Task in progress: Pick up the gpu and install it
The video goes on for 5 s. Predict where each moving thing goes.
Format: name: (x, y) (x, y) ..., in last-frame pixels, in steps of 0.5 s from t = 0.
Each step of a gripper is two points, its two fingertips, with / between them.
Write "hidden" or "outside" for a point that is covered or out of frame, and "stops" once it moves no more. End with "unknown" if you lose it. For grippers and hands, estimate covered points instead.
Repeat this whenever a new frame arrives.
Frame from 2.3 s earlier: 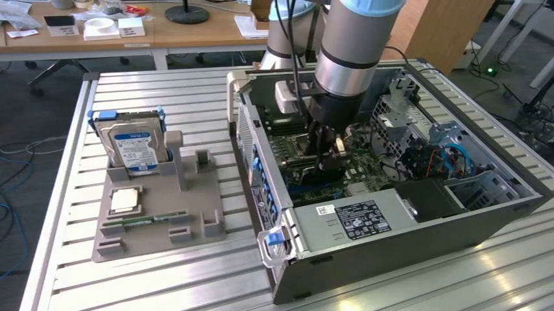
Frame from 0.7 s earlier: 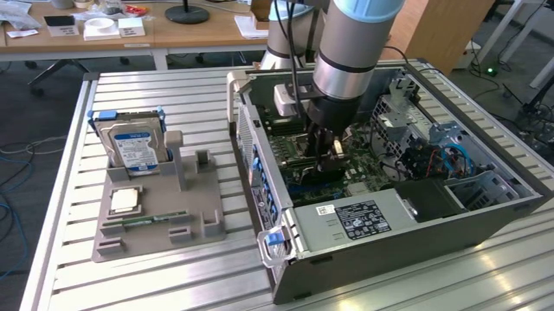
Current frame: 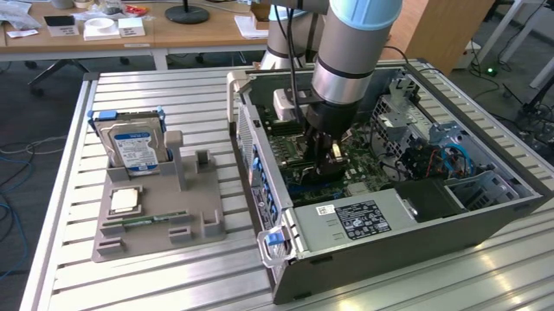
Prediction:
gripper: (309, 160)/(316, 177) (309, 160)/(316, 177) (310, 161)/(316, 176) (311, 162)/(315, 174) (311, 162)/(315, 173) (313, 160)/(318, 172) (315, 157)/(319, 168) (315, 157)/(319, 168) (315, 157)/(319, 168) (315, 157)/(319, 168) (311, 141)/(326, 177)

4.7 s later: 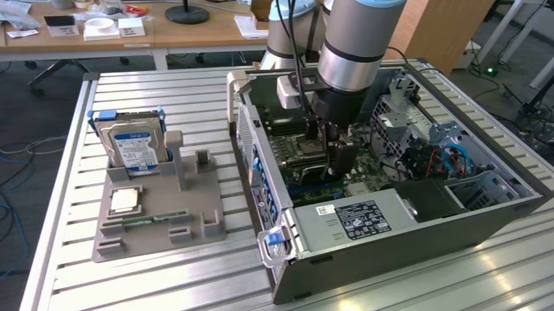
gripper: (313, 149)/(323, 173) (311, 141)/(326, 177) (311, 141)/(326, 177) (311, 141)/(326, 177) (311, 142)/(326, 178) (310, 144)/(325, 180) (310, 146)/(325, 182) (309, 145)/(324, 181) (308, 145)/(323, 181) (307, 148)/(321, 183) (306, 151)/(320, 186)

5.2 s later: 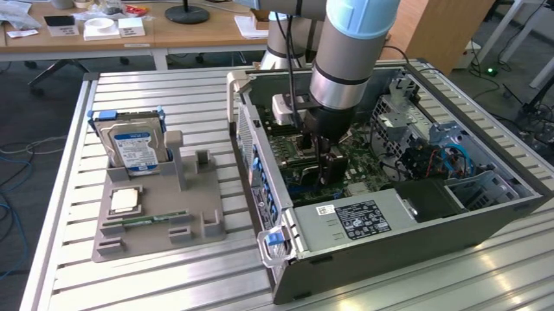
gripper: (306, 151)/(320, 186) (306, 151)/(320, 186) (306, 151)/(320, 186) (306, 155)/(318, 184) (307, 159)/(316, 182) (308, 164)/(314, 179) stops

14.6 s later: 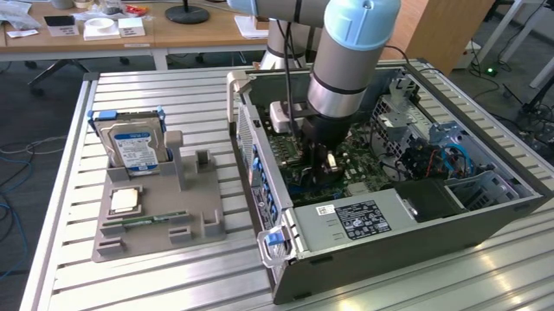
gripper: (305, 165)/(313, 185) (307, 159)/(315, 179) (309, 151)/(317, 171) (311, 142)/(320, 163) (314, 133)/(323, 154) (315, 130)/(324, 151) (315, 130)/(324, 151) (315, 130)/(324, 151) (315, 131)/(323, 150) (316, 136)/(321, 147) (318, 140)/(319, 142)

